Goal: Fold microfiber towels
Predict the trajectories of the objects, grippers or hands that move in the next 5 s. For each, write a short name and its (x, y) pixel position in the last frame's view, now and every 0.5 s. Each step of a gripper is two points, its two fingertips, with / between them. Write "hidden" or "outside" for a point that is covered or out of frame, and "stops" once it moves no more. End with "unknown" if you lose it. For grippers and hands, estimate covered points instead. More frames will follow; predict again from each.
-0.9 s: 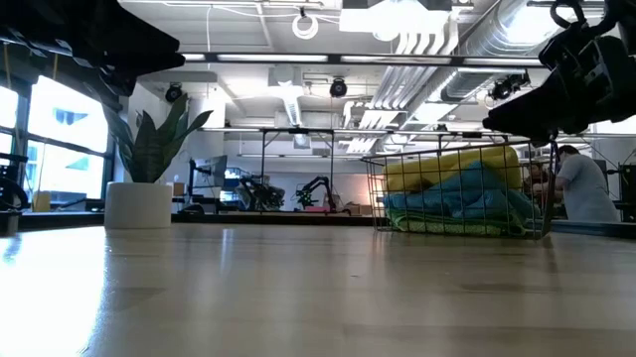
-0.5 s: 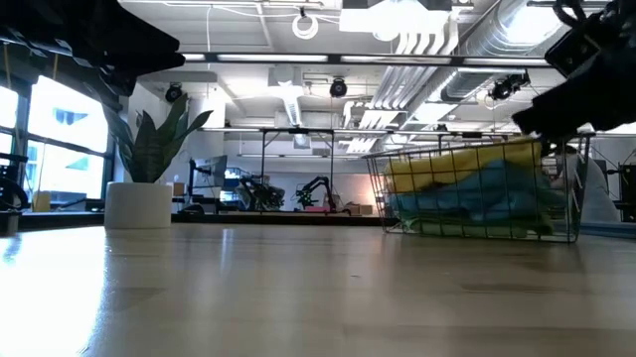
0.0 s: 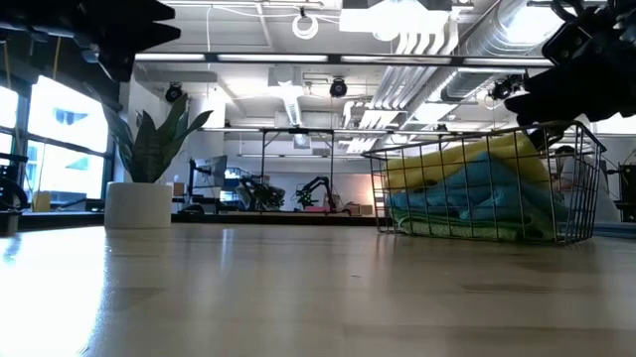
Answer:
robot's left gripper: (180, 21)/(176, 4) (177, 22)/(179, 8) (143, 14)/(147, 1) (118, 20)/(125, 10) (101, 24)/(111, 15) (97, 24)/(107, 16) (97, 24)/(107, 16) (143, 33)/(149, 25) (161, 57)/(165, 50) (168, 87)/(172, 83) (168, 90)/(172, 86)
robot's right gripper: (522, 87)/(506, 103) (524, 100)/(508, 115) (525, 82)/(509, 98) (502, 59)/(492, 75) (488, 58)/(484, 71) (484, 92)/(487, 101) (484, 114)/(488, 123) stops

